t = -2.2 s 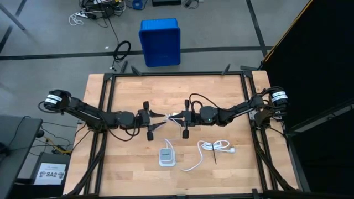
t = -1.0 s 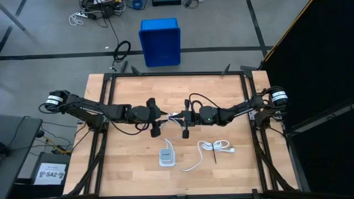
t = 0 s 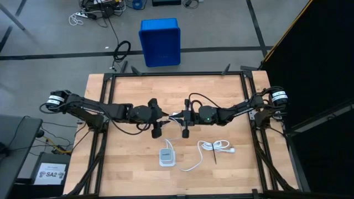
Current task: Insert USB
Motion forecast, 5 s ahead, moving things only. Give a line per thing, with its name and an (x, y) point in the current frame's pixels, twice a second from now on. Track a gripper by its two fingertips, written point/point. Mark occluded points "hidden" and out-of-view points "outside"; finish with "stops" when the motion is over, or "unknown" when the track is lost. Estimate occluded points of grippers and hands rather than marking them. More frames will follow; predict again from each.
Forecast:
thin white USB cable: (168, 125) (168, 125) (168, 125) (168, 125) (168, 125) (168, 125) (167, 123) (163, 119) (159, 115) (162, 107) (168, 96)
robot's left gripper: (169, 116)/(170, 121) (170, 115)/(171, 120) (170, 116)/(170, 118) (169, 116)/(170, 118) (168, 115)/(168, 118) (168, 115)/(168, 118) (168, 115)/(168, 115) (163, 113)/(163, 113) (149, 106)/(149, 106) (152, 94)/(152, 94) (152, 98)/(152, 98)
robot's right gripper: (169, 118)/(169, 118) (169, 118)/(169, 118) (169, 118)/(169, 118) (169, 118)/(169, 118) (169, 118)/(169, 118) (169, 118)/(169, 118) (169, 117)/(169, 117) (173, 115)/(174, 111) (172, 120)/(173, 114) (165, 118)/(165, 114) (166, 85)/(167, 84)

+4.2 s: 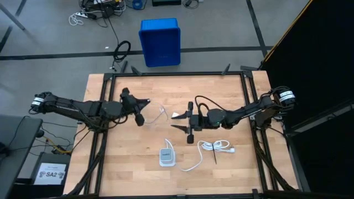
thin white USB cable: (158, 114) (164, 103) (171, 92) (177, 85) (178, 93) (180, 100) (182, 98) (183, 97) (183, 97) (183, 104) (188, 106)
small white USB charger: (176, 116) (176, 116) (176, 116) (176, 116) hidden hidden hidden hidden hidden (174, 123) (174, 125)
robot's left gripper: (150, 101)/(150, 101) (155, 95)/(155, 95) (150, 102)/(150, 102) (158, 123)/(158, 123) (155, 116)/(155, 116) (156, 109)/(156, 109) (157, 110)/(157, 110) (158, 111)/(158, 111) (157, 110)/(157, 110) (153, 114)/(153, 114) (161, 117)/(161, 117)
robot's right gripper: (171, 124)/(171, 119) (158, 110)/(159, 108) (174, 69)/(175, 68) (180, 83)/(180, 82) (180, 106)/(180, 104) (171, 119)/(171, 116) (175, 116)/(176, 109) (175, 120)/(177, 114) (176, 119)/(177, 116) (169, 123)/(169, 119) (173, 129)/(172, 125)

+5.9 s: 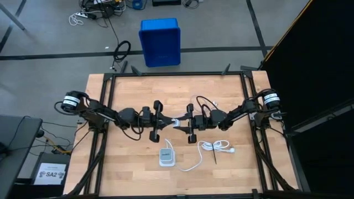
small white USB charger: (176, 123) (176, 122) (176, 122) (176, 122) (176, 122) (176, 122) (176, 122) (176, 123) (175, 124) (175, 126) (175, 130)
robot's left gripper: (174, 120)/(174, 120) (174, 120)/(174, 120) (174, 119)/(174, 119) (174, 120)/(174, 120) (174, 120)/(174, 120) (173, 119)/(173, 119) (173, 120)/(173, 120) (173, 120)/(173, 120) (171, 117)/(171, 118) (170, 115)/(171, 118) (171, 111)/(172, 116)
robot's right gripper: (173, 125)/(173, 121) (173, 125)/(173, 120) (173, 126)/(173, 121) (173, 125)/(173, 121) (173, 125)/(173, 121) (173, 125)/(173, 121) (173, 125)/(172, 120) (172, 125)/(172, 120) (172, 126)/(172, 121) (172, 128)/(172, 123) (173, 134)/(172, 129)

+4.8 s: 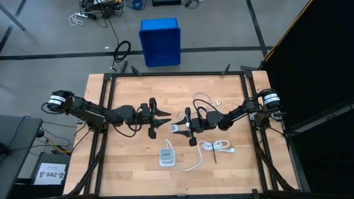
thin white USB cable: (197, 106) (197, 106) (197, 106) (197, 106) (190, 107) (182, 108) (180, 108) (180, 109) (181, 111) stops
small white USB charger: (175, 128) (175, 131) (175, 132) (175, 133) (178, 128) (182, 121) (186, 121) stops
robot's left gripper: (171, 114)/(171, 118) (171, 110)/(172, 116) (178, 111)/(178, 119) (181, 114)/(181, 116) (172, 109)/(172, 109) (161, 107)/(161, 107) (161, 108)/(161, 108) (160, 110)/(160, 110) (161, 113)/(161, 113) (166, 116)/(166, 116) (166, 115)/(166, 115)
robot's right gripper: (173, 132)/(172, 127) (173, 135)/(172, 130) (173, 135)/(172, 130) (173, 135)/(172, 131) (173, 134)/(172, 129) (177, 124)/(177, 120) (184, 124)/(185, 120) (179, 129)/(180, 118) (175, 128)/(174, 122) (176, 132)/(174, 126) (179, 136)/(176, 131)

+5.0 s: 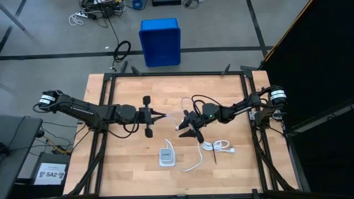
robot's left gripper: (166, 115)/(166, 115) (166, 115)/(166, 115) (164, 112)/(164, 113) (159, 111)/(160, 116) (169, 118)/(170, 123) (171, 117)/(172, 122) (172, 118)/(173, 123) (172, 116)/(173, 121) (173, 117)/(174, 122) stops
robot's right gripper: (179, 136)/(176, 131) (177, 132)/(176, 131) (174, 125)/(174, 125) stops

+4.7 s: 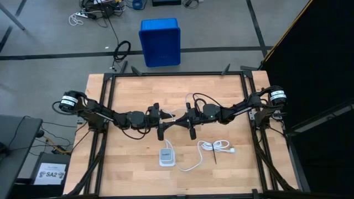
small white USB charger: hidden hidden hidden (185, 122) (185, 122) (185, 122) hidden hidden (173, 124) (184, 124) (182, 124)
robot's left gripper: (175, 116)/(176, 121) (176, 120)/(176, 122) (176, 122)/(176, 122) (176, 123)/(176, 123) (176, 122)/(176, 122) (175, 122)/(175, 122) (175, 122)/(175, 122) (175, 120)/(175, 120) (169, 120)/(169, 121) (171, 122)/(171, 122) (173, 123)/(173, 123)
robot's right gripper: (173, 124)/(173, 124) (173, 124)/(173, 124) (173, 124)/(173, 124) (174, 127)/(174, 123) (182, 123)/(182, 117) (183, 126)/(184, 120) (184, 127)/(185, 122) (175, 126)/(175, 123) (170, 126)/(170, 122) (182, 127)/(181, 123) (179, 128)/(179, 123)

